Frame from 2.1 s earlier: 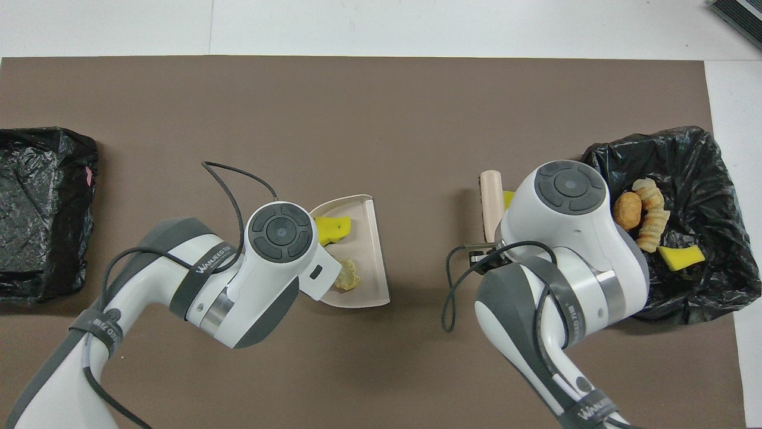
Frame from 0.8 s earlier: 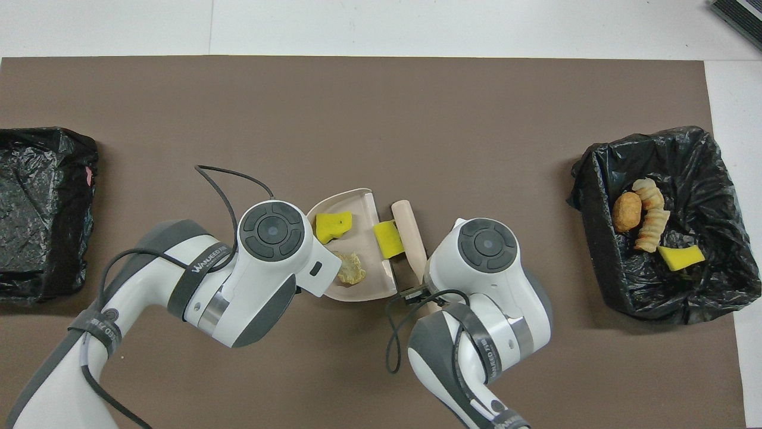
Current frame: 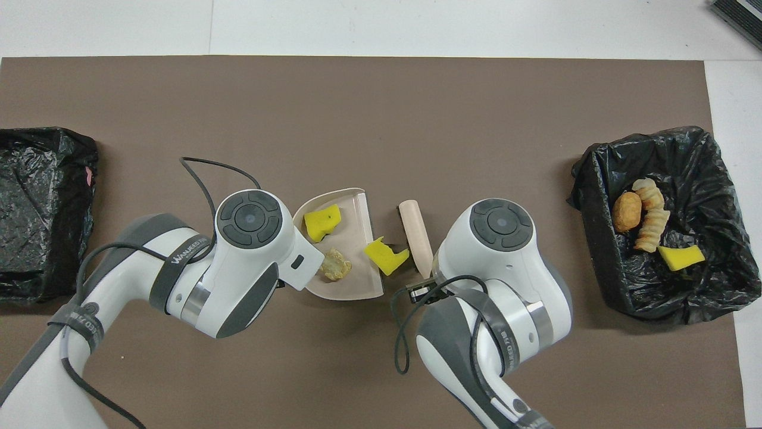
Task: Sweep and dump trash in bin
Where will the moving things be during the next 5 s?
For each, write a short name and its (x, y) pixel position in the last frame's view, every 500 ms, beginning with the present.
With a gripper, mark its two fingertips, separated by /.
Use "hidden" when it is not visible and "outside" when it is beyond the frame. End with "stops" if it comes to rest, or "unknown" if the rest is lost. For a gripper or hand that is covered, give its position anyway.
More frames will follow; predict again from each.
beige dustpan: (326, 247) (326, 247) (326, 247) (326, 247) (326, 247) (307, 235) (269, 209) (192, 183) (48, 180) (3, 194) hidden
beige hand brush: (429, 269) (443, 269) (397, 270) (358, 271) (355, 282) (372, 342) (357, 368) (344, 366) stops
angular yellow sponge piece: (386, 255) (404, 257) (378, 250) (362, 237) (364, 227) (348, 217) (313, 193) (240, 169) (85, 166) (11, 183) (8, 202)
irregular yellow sponge chunk: (323, 220) (323, 220) (323, 220) (323, 220) (323, 220) (308, 207) (272, 180) (197, 156) (43, 152) hidden hidden
pale yellowish food scrap: (332, 265) (332, 265) (332, 265) (332, 265) (330, 262) (309, 250) (270, 225) (197, 205) (46, 206) hidden hidden
left gripper: (275, 249)/(277, 261) (275, 249)/(277, 261) (275, 249)/(277, 261) (275, 249)/(277, 261) (275, 249)/(277, 261) (252, 230)/(253, 242) (210, 199)/(210, 212) (119, 178)/(119, 192) outside outside outside
right gripper: (429, 292)/(441, 288) (443, 293)/(454, 291) (395, 297)/(407, 296) (355, 300)/(368, 300) (352, 310)/(365, 309) (367, 375)/(380, 375) (352, 404)/(365, 404) (339, 404)/(352, 404) (336, 393)/(357, 393) (400, 300)/(407, 313) (532, 212)/(538, 230)

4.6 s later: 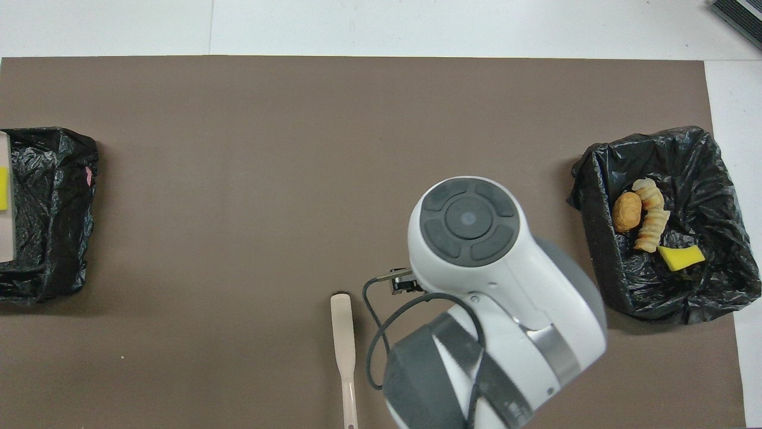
beige dustpan: (0, 198) hidden hidden hidden hidden hidden (66, 182) (213, 177) (308, 186) (328, 175) (329, 176)
angular yellow sponge piece: (0, 188) (10, 207) (13, 205) (7, 194) (7, 194) (7, 194) hidden hidden (7, 194) stops
left gripper: outside outside outside outside outside outside outside (164, 202)/(173, 213) (276, 215)/(288, 222) (305, 208)/(319, 210) (314, 204)/(328, 205)
right gripper: (419, 273)/(421, 290) (568, 193)/(575, 211) (638, 171)/(641, 190) (678, 174)/(680, 194) (667, 178)/(669, 198) stops

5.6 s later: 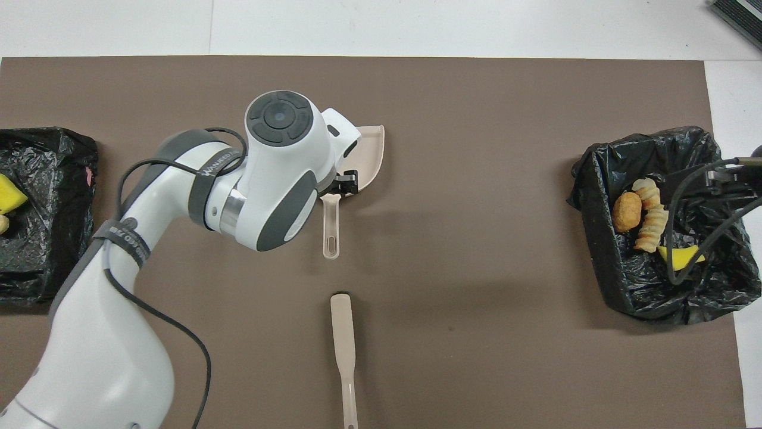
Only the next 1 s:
left gripper: (324, 200)/(339, 200) (232, 184)/(232, 201) (140, 199)/(138, 221)

